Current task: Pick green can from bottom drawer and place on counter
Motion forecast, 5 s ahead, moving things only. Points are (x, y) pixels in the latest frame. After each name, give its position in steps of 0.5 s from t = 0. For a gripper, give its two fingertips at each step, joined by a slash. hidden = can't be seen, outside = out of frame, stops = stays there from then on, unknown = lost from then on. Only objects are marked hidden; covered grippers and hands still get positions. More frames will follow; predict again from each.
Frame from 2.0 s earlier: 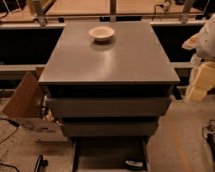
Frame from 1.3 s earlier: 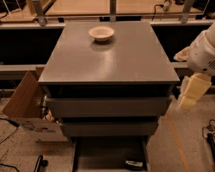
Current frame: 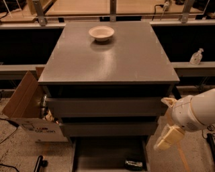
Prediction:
robot gripper: (161, 100)/(156, 148) (166, 111)/(156, 156) (161, 118)/(150, 161) (150, 122)/(142, 164) (138, 130)/(136, 169) (136, 133)/(133, 171) (133, 132)/(131, 168) (130, 137)/(130, 168) (129, 144)/(131, 170) (130, 147)/(132, 171) (131, 149)/(133, 171)

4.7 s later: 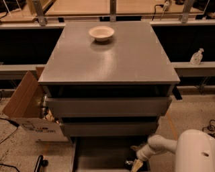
robot gripper: (131, 147)/(132, 171) (131, 151)/(133, 171) (131, 151)/(133, 171) (131, 150)/(133, 170) (131, 149)/(132, 169) (131, 145)/(135, 171) (131, 146)/(135, 171) (130, 147)/(134, 171) (130, 150)/(132, 168) (130, 154)/(132, 168) (131, 155)/(133, 170)

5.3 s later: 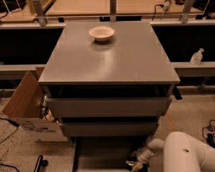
green can: (134, 165) (134, 165) (134, 160) (136, 152) (142, 145) (148, 139) (159, 131) (166, 113) (164, 99) (157, 89) (150, 78)
robot gripper: (131, 156)/(133, 171) (131, 157)/(133, 170) (131, 152)/(133, 165) (133, 145)/(135, 159) (138, 137)/(142, 154) (143, 130)/(149, 149) (152, 121)/(160, 141) (158, 102)/(167, 123) (157, 89)/(164, 109) (151, 80)/(157, 98) (145, 70)/(150, 87)

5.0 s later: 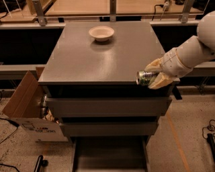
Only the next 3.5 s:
green can: (150, 78) (149, 67) (144, 59) (135, 59) (129, 58) (129, 60) (130, 62) (129, 60)
robot gripper: (145, 70)/(150, 87) (143, 59)/(150, 77) (139, 50)/(146, 68) (130, 50)/(137, 67) (123, 51)/(131, 67) (122, 50)/(133, 69) (119, 46)/(137, 74) (121, 37)/(142, 73)

